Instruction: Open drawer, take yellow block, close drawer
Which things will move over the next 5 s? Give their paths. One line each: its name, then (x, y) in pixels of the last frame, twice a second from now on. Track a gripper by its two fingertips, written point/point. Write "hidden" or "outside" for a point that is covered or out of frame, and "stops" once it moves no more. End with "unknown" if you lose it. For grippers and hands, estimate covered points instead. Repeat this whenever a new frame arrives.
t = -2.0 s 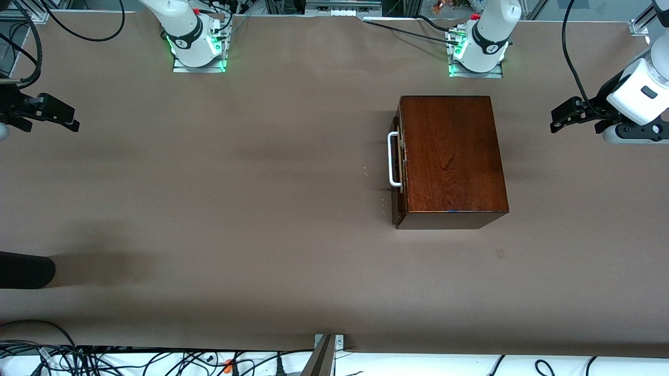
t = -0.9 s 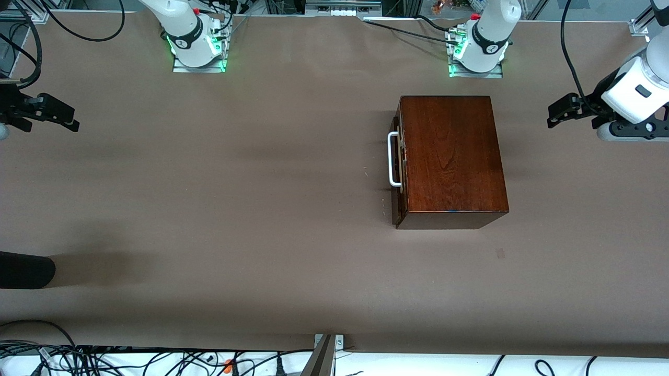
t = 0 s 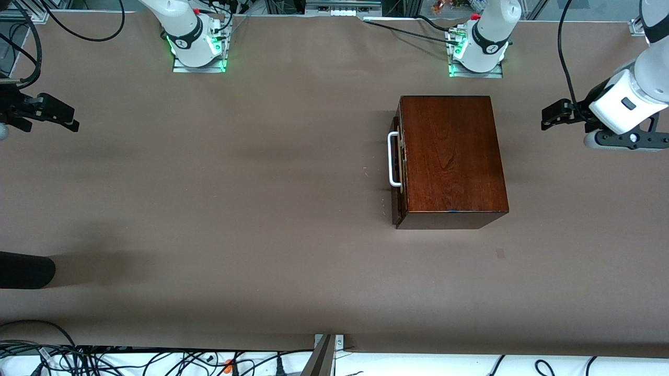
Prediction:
wooden drawer with white handle: (441, 160) (441, 160) (441, 160) (441, 160) (441, 160) (441, 160) (441, 160) (438, 160) (430, 160) (416, 160) (411, 160)
robot's left gripper: (543, 126)/(584, 128) (467, 129)/(506, 135) (386, 141)/(420, 149) (367, 154)/(399, 158) (368, 156)/(398, 157) (366, 159)/(394, 159) (363, 163)/(392, 162) (360, 165)/(389, 163) (345, 164)/(373, 164) (330, 161)/(359, 161) (330, 161)/(359, 161)

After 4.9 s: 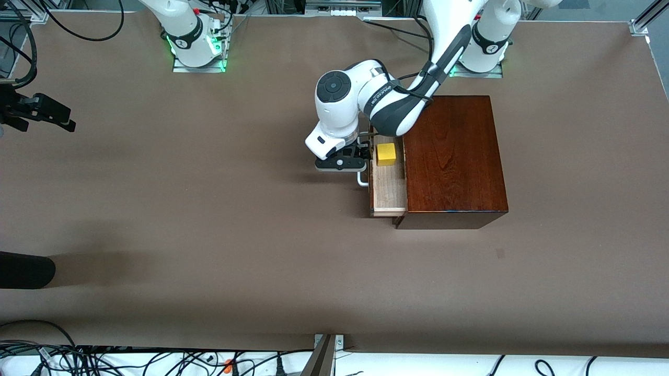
wooden drawer with white handle: (412, 160) (410, 160) (396, 160) stops
yellow block: (386, 154) (383, 154) (370, 155) stops
robot's left gripper: (330, 161)/(359, 161) (328, 161)/(357, 161) (314, 159)/(343, 160) (325, 152)/(357, 151) (407, 154)/(446, 155) (496, 145)/(539, 151) (551, 147)/(596, 151) (545, 134)/(587, 136) stops
robot's right gripper: (28, 127)/(72, 128) (28, 127)/(72, 128) (28, 127)/(72, 128) (28, 127)/(72, 128) (59, 129)/(102, 128) (152, 108)/(189, 121) (261, 100)/(281, 126) (341, 100)/(342, 131) (369, 116)/(367, 145) (371, 127)/(370, 155) (369, 136)/(368, 163)

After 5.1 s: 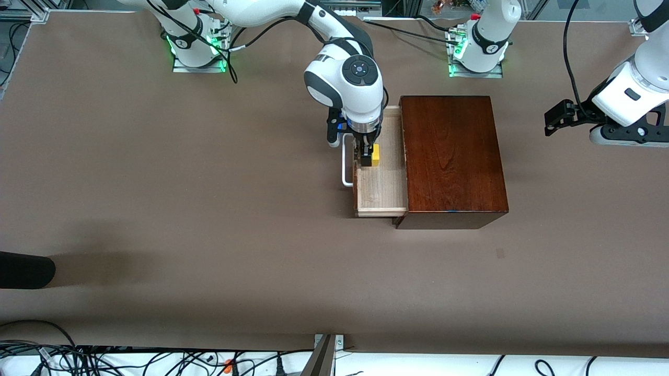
wooden drawer with white handle: (396, 160) (396, 160) (396, 160) (396, 160) (396, 160) (396, 160) (396, 160) (396, 160) (401, 160) (414, 160) (427, 160)
yellow block: (370, 155) (371, 147) (347, 135) (268, 144) (216, 156) (165, 167) (166, 174) (176, 178) (182, 177) stops
robot's left gripper: (548, 132)/(590, 134) (547, 132)/(589, 134) (546, 132)/(588, 134) (541, 129)/(583, 132) (499, 111)/(539, 119) (425, 114)/(456, 136) (348, 131)/(361, 162) (329, 141)/(327, 169) (334, 143)/(331, 170) (348, 145)/(345, 173) (372, 152)/(372, 181)
robot's right gripper: (369, 137)/(368, 163) (375, 141)/(374, 157) (350, 124)/(353, 142) (243, 139)/(258, 155) (150, 145)/(170, 152) (139, 167)/(157, 168) (158, 176)/(174, 176) (166, 179)/(182, 179) (174, 178)/(189, 178) (167, 175)/(193, 176) (140, 177)/(169, 177)

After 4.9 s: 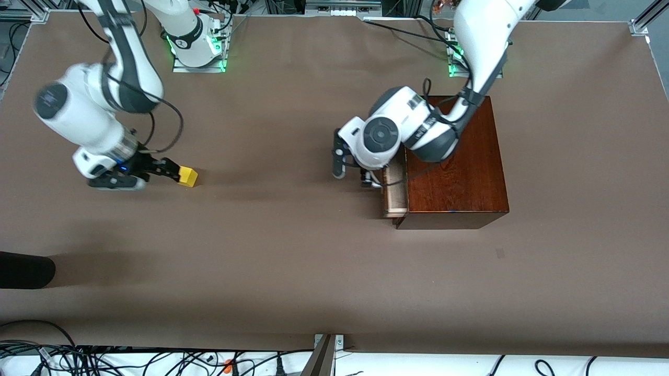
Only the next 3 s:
wooden drawer with white handle: (424, 160) (438, 160) stops
robot's left gripper: (366, 150)/(366, 178) (385, 158)/(386, 187) (386, 150)/(393, 181) (437, 141)/(460, 172) (490, 142)/(528, 165) (547, 155)/(592, 160) (551, 141)/(595, 144)
robot's right gripper: (147, 179)/(176, 179) (110, 153)/(141, 153) (65, 126)/(104, 127) (47, 115)/(89, 117) stops

